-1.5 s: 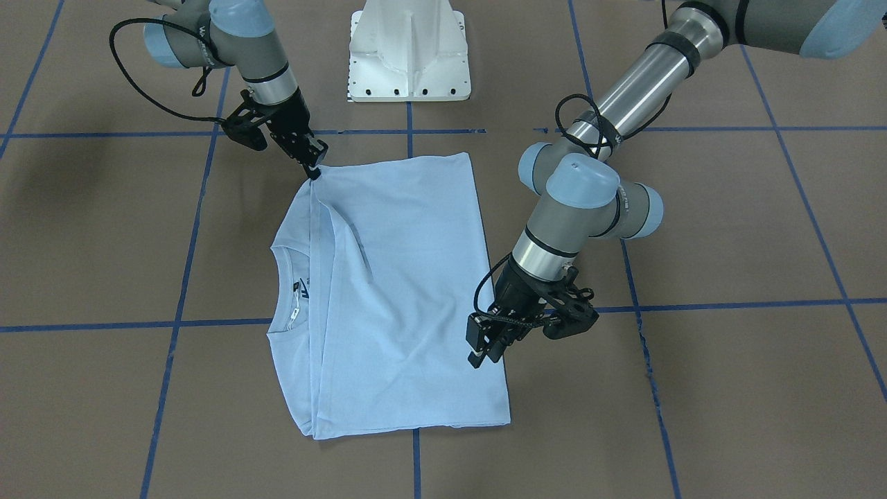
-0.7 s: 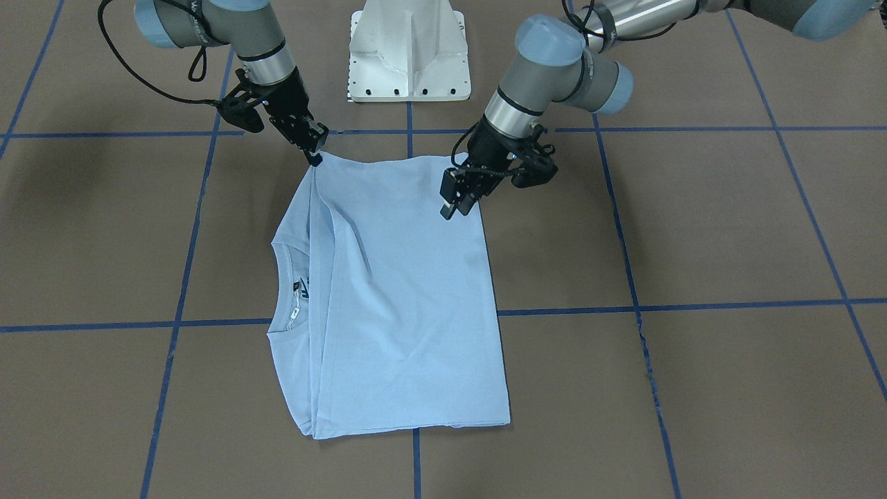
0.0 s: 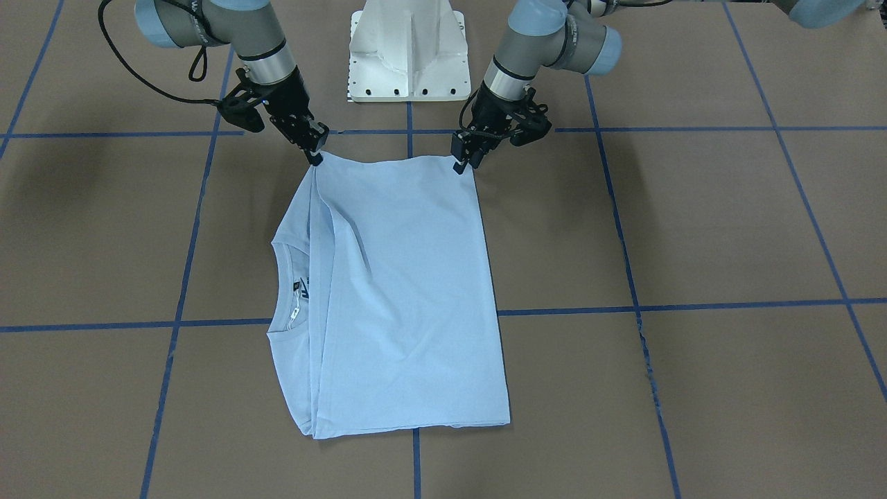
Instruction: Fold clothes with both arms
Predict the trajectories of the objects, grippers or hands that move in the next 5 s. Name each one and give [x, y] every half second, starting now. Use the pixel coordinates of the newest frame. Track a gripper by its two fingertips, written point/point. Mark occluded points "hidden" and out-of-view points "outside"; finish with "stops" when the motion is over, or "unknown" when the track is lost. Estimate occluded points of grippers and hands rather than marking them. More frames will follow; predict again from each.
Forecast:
light blue T-shirt: [392, 297] [392, 297] [392, 297] [392, 297] [392, 278] [391, 248] [391, 226] [392, 248] [393, 270] [393, 279] [393, 279]
robot's left gripper: [471, 168]/[457, 173] [476, 166]/[461, 172] [473, 160]/[459, 165] [466, 160]/[461, 161] [462, 144]/[462, 144] [465, 88]/[465, 88] [459, 108]/[458, 108] [479, 187]/[478, 188] [486, 263]/[486, 264] [541, 358]/[525, 363] [584, 346]/[541, 351]
robot's right gripper: [318, 165]/[318, 165] [318, 165]/[318, 164] [318, 165]/[318, 164] [318, 165]/[318, 165] [322, 154]/[322, 154] [323, 97]/[323, 97] [321, 112]/[321, 111] [327, 189]/[326, 188] [317, 248]/[316, 248] [304, 343]/[282, 334] [231, 366]/[181, 352]

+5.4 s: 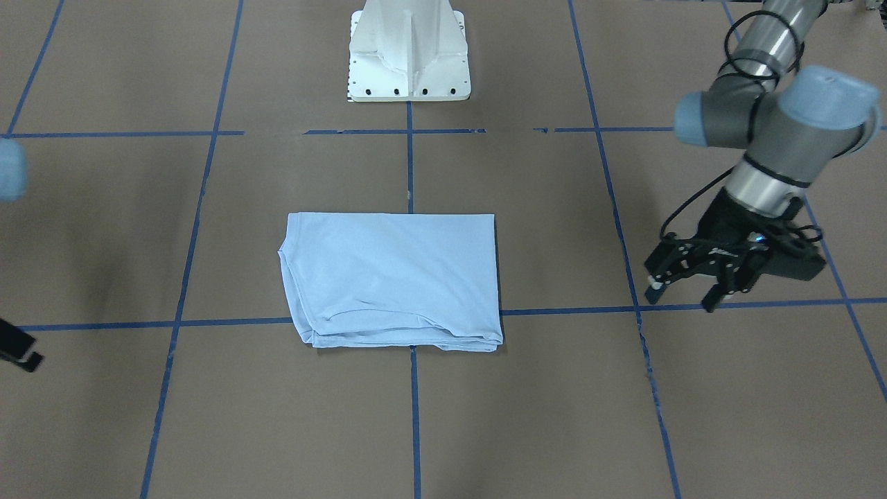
robot's left gripper: [702, 310]/[650, 302] outside/[827, 256] outside/[855, 209] outside/[851, 205] outside/[849, 206] outside/[836, 189] [876, 204]/[819, 184] [855, 200]/[800, 178] [885, 198]/[826, 185] outside outside
robot's right gripper: [36, 365]/outside outside outside outside outside outside outside outside outside outside outside

